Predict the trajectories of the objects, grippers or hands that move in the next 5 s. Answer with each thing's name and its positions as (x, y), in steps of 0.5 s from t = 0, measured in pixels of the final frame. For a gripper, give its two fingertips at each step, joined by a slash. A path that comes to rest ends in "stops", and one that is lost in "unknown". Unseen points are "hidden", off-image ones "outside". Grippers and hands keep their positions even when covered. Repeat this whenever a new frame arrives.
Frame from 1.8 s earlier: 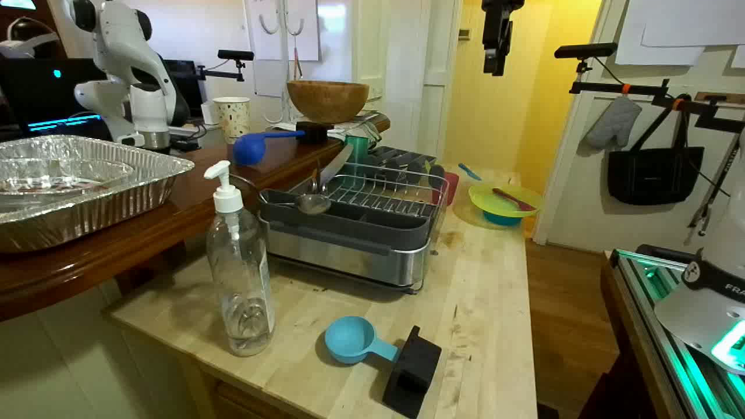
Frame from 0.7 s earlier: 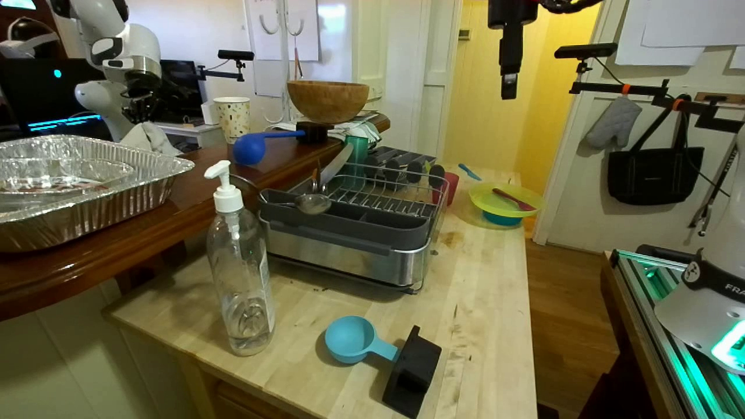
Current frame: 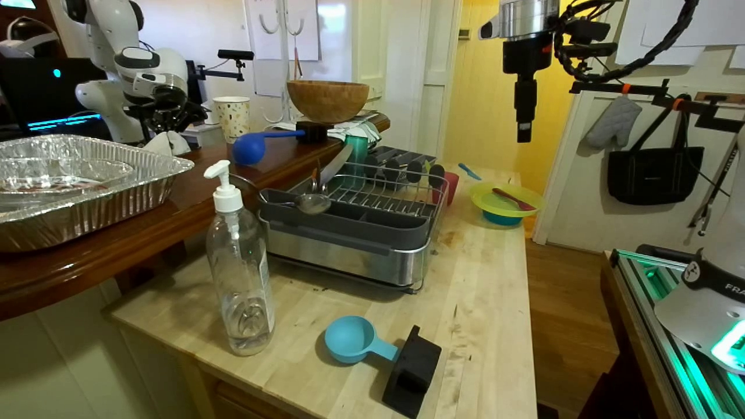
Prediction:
gripper: (523, 127)/(524, 142) (522, 133)/(523, 148) (517, 135)/(516, 150) (506, 155)/(502, 172) (513, 168)/(510, 189) (517, 171)/(513, 193) (517, 178)/(512, 204) (505, 189)/(499, 217) (496, 197)/(491, 226) (496, 199)/(491, 229) (496, 208)/(492, 226)

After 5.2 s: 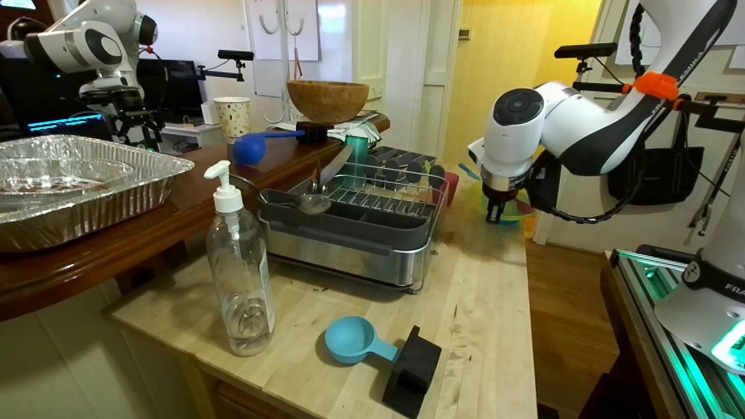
yellow-green plate: (505, 201) (504, 196) (502, 190) (504, 186) (510, 180) (514, 169) (518, 161) (518, 159) (517, 158) (508, 162) (500, 173)
red plastic utensil: (514, 203) (511, 198) (509, 192) (510, 188) (516, 179) (520, 169) hidden hidden hidden hidden hidden
gripper: (494, 210)/(491, 222) (489, 206)/(488, 212) (487, 200)/(486, 204) (490, 196)/(489, 200) (497, 185)/(496, 189) (500, 175)/(498, 179) (503, 165)/(501, 169) (503, 164)/(501, 167) (503, 162)/(500, 165) (493, 164)/(491, 166) (484, 173)/(482, 175)

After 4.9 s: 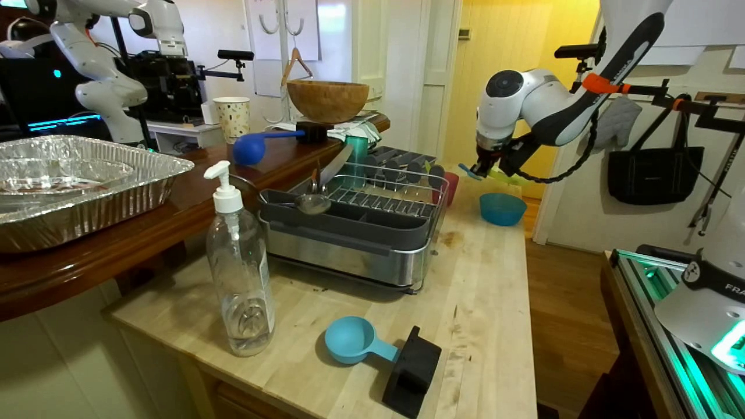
yellow-green plate: (501, 172) (494, 177) (490, 180) stops
gripper: (485, 172)/(483, 175) (477, 175)/(474, 177) (475, 172)/(467, 180) (479, 163)/(460, 178) (487, 150)/(465, 164) (485, 142)/(461, 153) (463, 141)/(438, 146) (448, 151)/(422, 153) (442, 158)/(417, 158) (432, 167)/(422, 167) (433, 167)/(426, 167)

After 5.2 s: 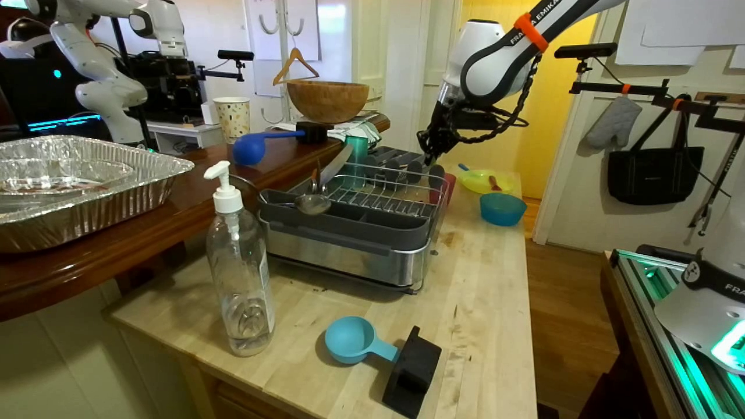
green plastic utensil: (434, 179) (436, 168) (438, 156) (447, 144) (461, 133) (474, 136) (475, 148) (476, 159) (479, 167) (479, 171) (477, 175)
gripper: (431, 164)/(427, 164) (431, 160)/(428, 160) (434, 145)/(431, 145) (440, 128)/(437, 128) (456, 115)/(454, 115) (470, 124)/(469, 125) (469, 139)/(468, 142) (473, 154)/(474, 157) (477, 160)/(477, 163) stops

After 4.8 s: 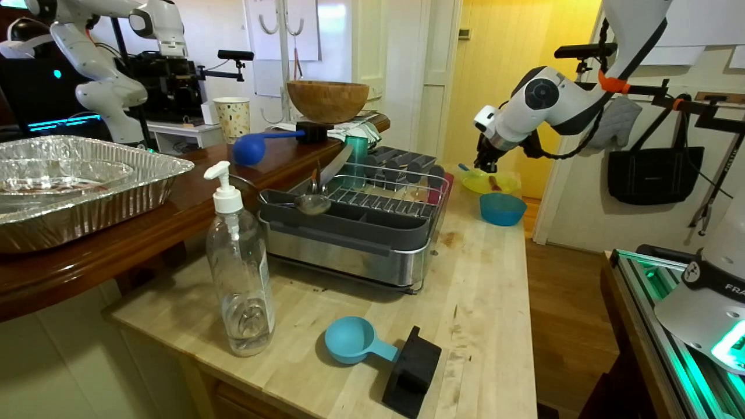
gripper: (476, 164)/(476, 166) (472, 165)/(472, 168) (472, 159)/(472, 175) (474, 152)/(472, 177) (492, 149)/(481, 170) (513, 150)/(494, 167) (521, 160)/(497, 172) (515, 170)/(490, 179) (510, 176)/(489, 181) (505, 179)/(485, 183) (493, 182)/(489, 183)

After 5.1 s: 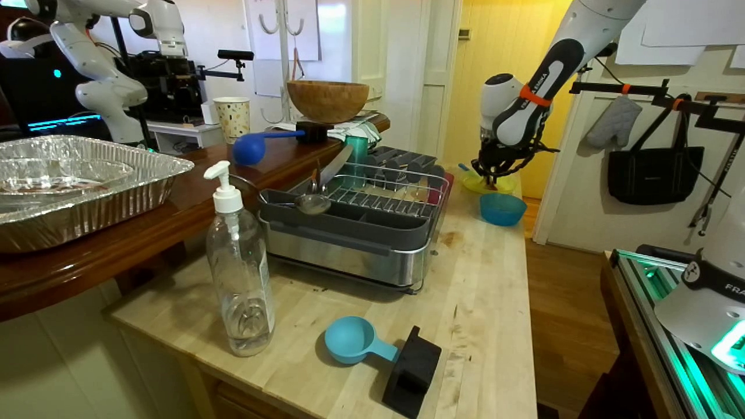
gripper: (494, 182)/(488, 183) (493, 181)/(489, 182) (492, 174)/(487, 175) (485, 143)/(481, 145) (465, 125)/(460, 127) (505, 135)/(485, 141) (523, 139)/(495, 146) (524, 146)/(496, 152) (522, 162)/(496, 166) (516, 173)/(490, 175) (512, 177)/(489, 178)

